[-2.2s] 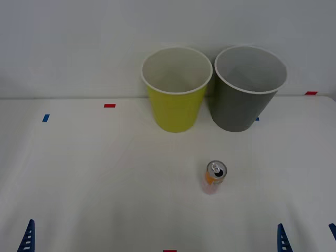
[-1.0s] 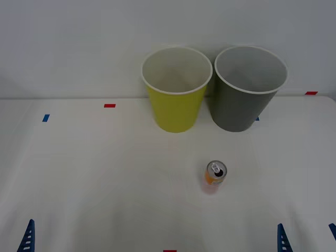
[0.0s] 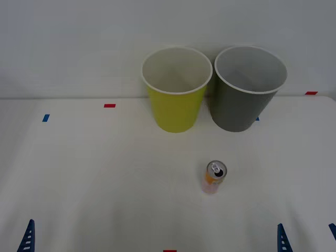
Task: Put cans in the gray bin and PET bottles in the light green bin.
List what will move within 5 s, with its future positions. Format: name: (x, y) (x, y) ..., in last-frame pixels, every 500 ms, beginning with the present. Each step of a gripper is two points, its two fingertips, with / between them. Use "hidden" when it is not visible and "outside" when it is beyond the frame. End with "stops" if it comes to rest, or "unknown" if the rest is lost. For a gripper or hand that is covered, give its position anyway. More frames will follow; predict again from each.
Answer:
robot's right gripper: (283, 226)/(330, 226) (283, 226)/(330, 226) (283, 226)/(330, 226) (272, 230)/(317, 229) (253, 240)/(299, 232) (226, 221)/(267, 213) (205, 200)/(242, 189) (198, 182)/(234, 173) (196, 170)/(231, 162) (201, 165)/(226, 160) (214, 162)/(216, 161)

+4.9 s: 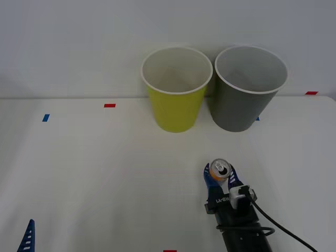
orange and pink can: (218, 176) (220, 177) (223, 171) (233, 149) (239, 131) (244, 115) (247, 96) (251, 81) (257, 62) (265, 40) (273, 18)
robot's right gripper: (212, 162)/(217, 161) (216, 162)/(218, 162) (219, 155)/(222, 155) (229, 134)/(232, 133) (236, 112)/(239, 111) (242, 95)/(245, 95) (246, 72)/(249, 72) (250, 58)/(253, 59) (248, 48)/(251, 49) (268, 5)/(272, 5) outside

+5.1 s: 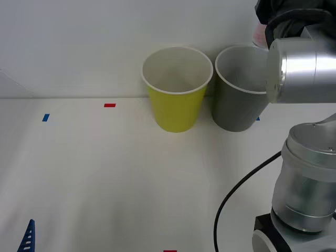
orange and pink can: (274, 15) hidden hidden hidden hidden (238, 96) hidden hidden hidden hidden hidden
robot's right gripper: outside outside outside outside outside outside outside outside (261, 1)/(311, 5) (250, 46)/(298, 51) (256, 73)/(304, 76)

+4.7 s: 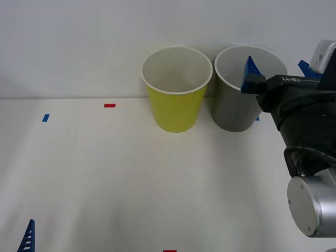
robot's right gripper: (252, 58)/(300, 62) (256, 80)/(304, 81) (255, 101)/(300, 100) (254, 118)/(299, 116) (267, 167)/(315, 163) (264, 198)/(308, 197) (257, 208)/(300, 206) stops

